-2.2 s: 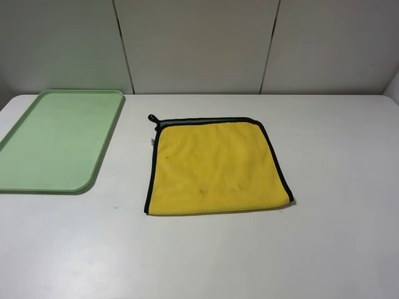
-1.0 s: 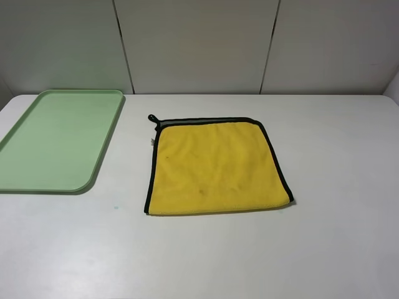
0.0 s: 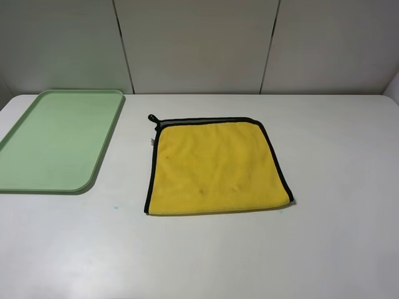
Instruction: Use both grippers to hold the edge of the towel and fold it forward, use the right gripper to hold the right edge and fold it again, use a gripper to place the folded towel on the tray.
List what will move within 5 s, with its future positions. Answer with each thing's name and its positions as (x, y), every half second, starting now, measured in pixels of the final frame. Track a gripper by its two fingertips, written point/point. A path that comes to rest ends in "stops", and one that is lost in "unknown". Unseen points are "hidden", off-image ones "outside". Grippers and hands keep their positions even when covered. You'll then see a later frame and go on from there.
left gripper: outside outside (69, 232)/(56, 169) (69, 241)/(64, 178) (64, 244)/(60, 181) (64, 244)/(60, 182) (70, 239)/(65, 177) (77, 232)/(70, 171) (104, 233)/(101, 175) (135, 235)/(136, 181) (160, 232)/(162, 179)
right gripper: outside outside (289, 157)/(298, 133) (268, 181)/(273, 149) (291, 216)/(282, 172) (288, 217)/(279, 172) (288, 226)/(276, 181) (289, 236)/(274, 191) (286, 237)/(272, 192) (283, 237)/(271, 191) (277, 235)/(266, 190)

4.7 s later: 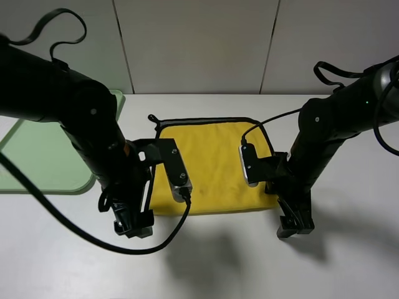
yellow towel with black trim: (216, 167) (215, 167) (214, 167) (215, 166) (215, 168) (215, 171) (216, 174) (217, 175) (218, 172) (221, 168) (220, 176)
left gripper: (148, 234)/(149, 181) (166, 230)/(169, 178) (164, 240)/(170, 190) (167, 232)/(173, 189) (169, 220)/(172, 198) (169, 213)/(171, 204) (168, 214)/(170, 206) (163, 209)/(165, 201) (157, 190)/(159, 182) (152, 168)/(154, 161) (146, 165)/(148, 158)
right gripper: (281, 236)/(269, 191) (275, 235)/(264, 190) (274, 235)/(263, 190) (272, 234)/(262, 190) (267, 225)/(260, 193) (263, 215)/(260, 198) (263, 213)/(261, 205) (266, 217)/(266, 209) (271, 208)/(273, 201) (281, 191)/(281, 184) (291, 195)/(291, 188)

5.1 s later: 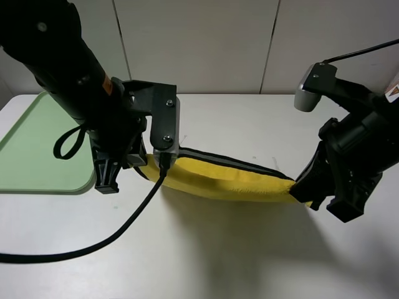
yellow towel with black trim: (219, 178) (225, 181) (238, 186) (242, 189) (243, 190) (243, 191) stops
left gripper: (144, 164)/(147, 157) (155, 161)/(157, 155) (174, 164)/(176, 157) (186, 163)/(188, 156) (189, 164)/(190, 158) (190, 165)/(192, 159) (191, 170)/(191, 156) (195, 185)/(190, 144) (180, 186)/(175, 135) (147, 165)/(121, 113) (84, 177)/(37, 130)
right gripper: (294, 196)/(293, 189) (295, 193)/(294, 186) (306, 178)/(305, 171) (301, 173)/(302, 166) (300, 173)/(301, 167) (300, 173)/(301, 166) (299, 174)/(302, 161) (290, 181)/(302, 156) (289, 181)/(302, 155) (283, 181)/(299, 153) (278, 182)/(296, 153)

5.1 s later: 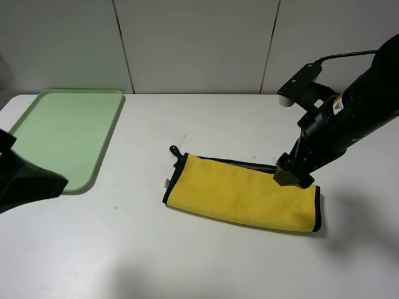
yellow towel with black trim: (244, 194) (244, 194) (244, 194) (244, 194) (244, 194) (244, 194) (244, 194) (244, 194) (243, 194) (242, 193) (240, 186)
right gripper: (277, 182)/(295, 153) (275, 181)/(294, 151) (273, 179)/(293, 149) (271, 178)/(293, 149) (267, 175)/(303, 152) (275, 177)/(321, 162) (289, 180)/(345, 175) (283, 201)/(336, 194) (277, 212)/(325, 204) (277, 212)/(313, 205) (283, 198)/(290, 196)

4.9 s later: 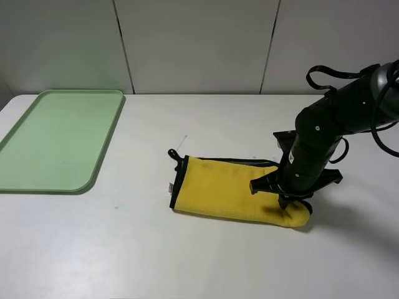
yellow towel with black trim: (239, 191) (244, 172) (267, 145) (273, 135) (266, 138) (251, 142) (244, 150) stops
right gripper: (282, 207)/(289, 205) (286, 169)/(292, 166) (303, 130)/(309, 127) (300, 120)/(306, 117) (283, 129)/(288, 127) (263, 135)/(269, 132) (241, 135)/(256, 126) (236, 136)/(280, 114) (258, 139)/(303, 115) (287, 129)/(342, 105) outside

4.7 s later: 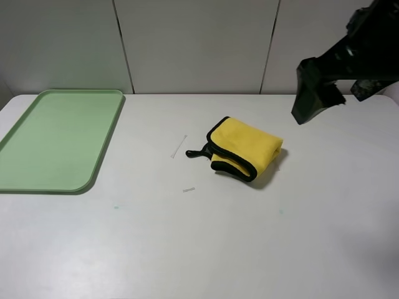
left gripper: outside outside outside outside outside outside outside outside outside (15, 104)/(3, 97) (132, 105)/(77, 98)

